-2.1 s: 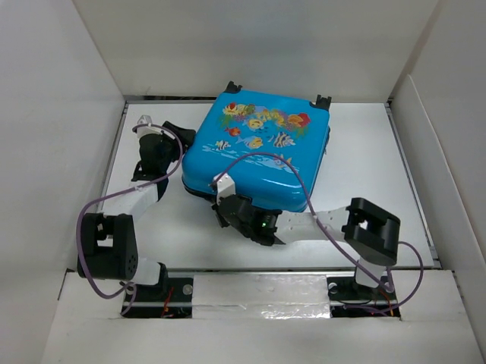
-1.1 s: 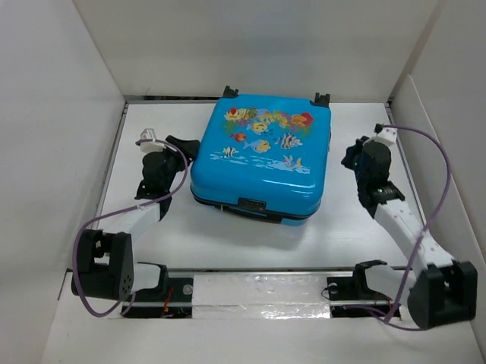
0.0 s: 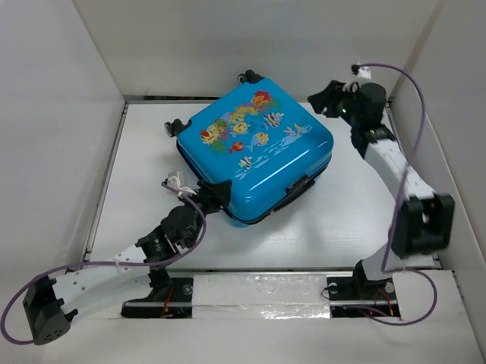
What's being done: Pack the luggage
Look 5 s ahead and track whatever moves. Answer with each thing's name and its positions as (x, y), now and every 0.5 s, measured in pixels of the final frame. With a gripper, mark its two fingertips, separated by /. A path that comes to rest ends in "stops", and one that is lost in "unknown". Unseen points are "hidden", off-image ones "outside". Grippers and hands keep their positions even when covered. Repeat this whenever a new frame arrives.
blue suitcase with fish print: (254, 149) (254, 149) (254, 149) (254, 149) (257, 148) (261, 147) (262, 147) (262, 148) (262, 149) (261, 149) (247, 141)
robot's left gripper: (214, 184)/(229, 180) (195, 194)/(198, 193) (214, 205)/(217, 204) (218, 209)/(221, 208) (230, 215)/(234, 214) (241, 220)/(247, 219) (174, 162)/(188, 147) (175, 141)/(179, 122) (183, 135)/(185, 116) (183, 129)/(183, 118) (166, 161)/(166, 150)
robot's right gripper: (310, 97)/(321, 98) (279, 219)/(281, 216) (273, 214)/(278, 210) (269, 207)/(269, 206) (264, 224)/(264, 224) (252, 220)/(252, 220) (254, 223)/(254, 223) (252, 226)/(252, 226) (251, 227)/(251, 227) (255, 224)/(255, 224) (290, 192)/(290, 192)

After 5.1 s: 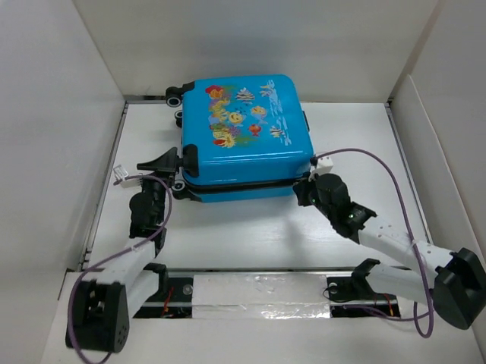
blue suitcase with fish print: (245, 139) (248, 142) (272, 139) (281, 134) stops
robot's left gripper: (173, 157)/(174, 148) (177, 163)/(180, 154) (242, 179)/(249, 174) (256, 176)/(264, 172) (259, 177)/(273, 175) (206, 157)/(223, 148) (198, 156)/(213, 146) (199, 157)/(214, 147) (188, 146)/(203, 131) (190, 131)/(201, 114) (199, 117)/(202, 108)
robot's right gripper: (292, 187)/(292, 187) (256, 196)/(256, 196) (287, 190)/(287, 190) (270, 204)/(270, 204) (262, 198)/(262, 198) (263, 199)/(263, 199) stops

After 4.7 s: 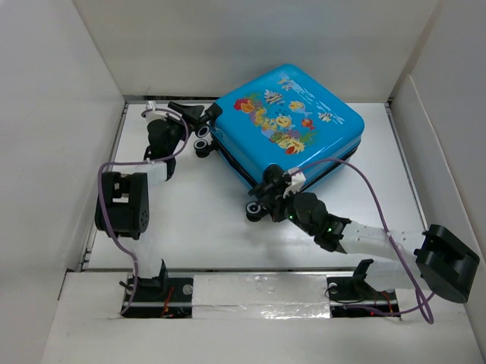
blue suitcase with fish print: (284, 133) (284, 133) (285, 134) (286, 134) (286, 134) (286, 134) (286, 134) (273, 130) (263, 128) (271, 129) (278, 128)
robot's left gripper: (194, 122)/(202, 107) (197, 114)/(198, 112) (198, 126)/(203, 111) (197, 141)/(202, 126) (200, 134)/(201, 118) (200, 129)/(199, 113) (200, 123)/(199, 113) (194, 136)/(194, 127) (200, 163)/(205, 157) (234, 169)/(240, 165) (241, 166)/(246, 162)
robot's right gripper: (261, 202)/(261, 202) (262, 202)/(262, 202) (270, 203)/(270, 203) (269, 203)/(269, 203) (269, 203)/(269, 203) (269, 203)/(269, 203) (269, 203)/(269, 203) (282, 198)/(282, 198) (304, 175)/(304, 175) (271, 182)/(271, 182) (272, 181)/(272, 181)

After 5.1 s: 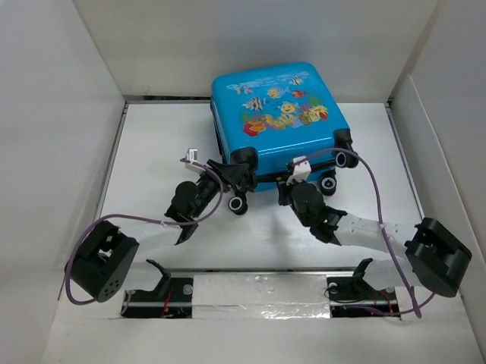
robot's left gripper: (243, 167)/(248, 164) (252, 177)/(255, 174) (247, 175)/(252, 172) (249, 179)/(254, 175) (248, 179)/(254, 176) (237, 178)/(251, 175) (239, 178)/(253, 178) (234, 178)/(250, 177) (236, 191)/(256, 194) (243, 188)/(265, 190) (258, 184)/(270, 186)
robot's right gripper: (274, 182)/(274, 182) (279, 189)/(279, 189) (278, 189)/(278, 189) (267, 196)/(267, 196) (279, 194)/(287, 191) (280, 192)/(287, 188) (280, 193)/(288, 190) (280, 189)/(288, 186) (281, 188)/(289, 185) (286, 186)/(287, 185) (287, 186)/(287, 186)

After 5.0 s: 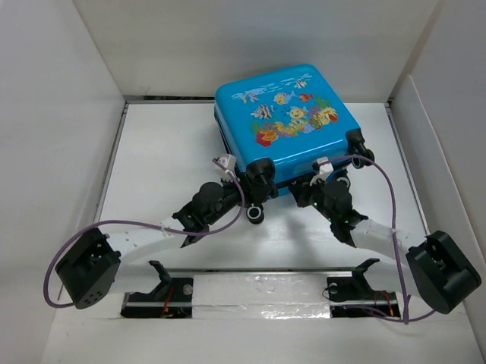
robot's left gripper: (259, 184)/(270, 186) (267, 187)/(277, 188) (273, 190)/(282, 192) (271, 187)/(283, 189) (270, 187)/(284, 189) (270, 187)/(284, 189) (267, 187)/(282, 189) (268, 190)/(283, 193) (275, 195)/(285, 197) (273, 194)/(283, 196) (267, 194)/(277, 196)
robot's right gripper: (288, 186)/(288, 186) (300, 191)/(300, 191) (297, 192)/(297, 192) (287, 195)/(295, 193) (292, 191)/(302, 188) (297, 188)/(305, 186) (304, 189)/(314, 188) (297, 193)/(307, 191) (301, 190)/(302, 190) (308, 190)/(308, 190) (312, 190)/(312, 190)

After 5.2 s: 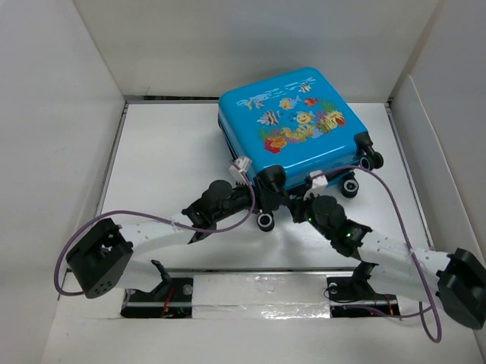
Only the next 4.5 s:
robot's left gripper: (274, 194)/(284, 197) (272, 194)/(281, 196) (243, 180)/(250, 180) (253, 212)/(256, 213) (266, 201)/(274, 202) (270, 197)/(278, 197) (271, 196)/(273, 196) (264, 197)/(267, 197) (259, 196)/(261, 196) (248, 195)/(250, 195)
robot's right gripper: (286, 202)/(286, 202) (271, 199)/(271, 199) (269, 208)/(280, 205) (278, 198)/(287, 195) (276, 197)/(288, 193) (272, 198)/(286, 193) (267, 196)/(288, 189) (254, 190)/(275, 182) (251, 190)/(263, 184) (263, 192)/(276, 185)

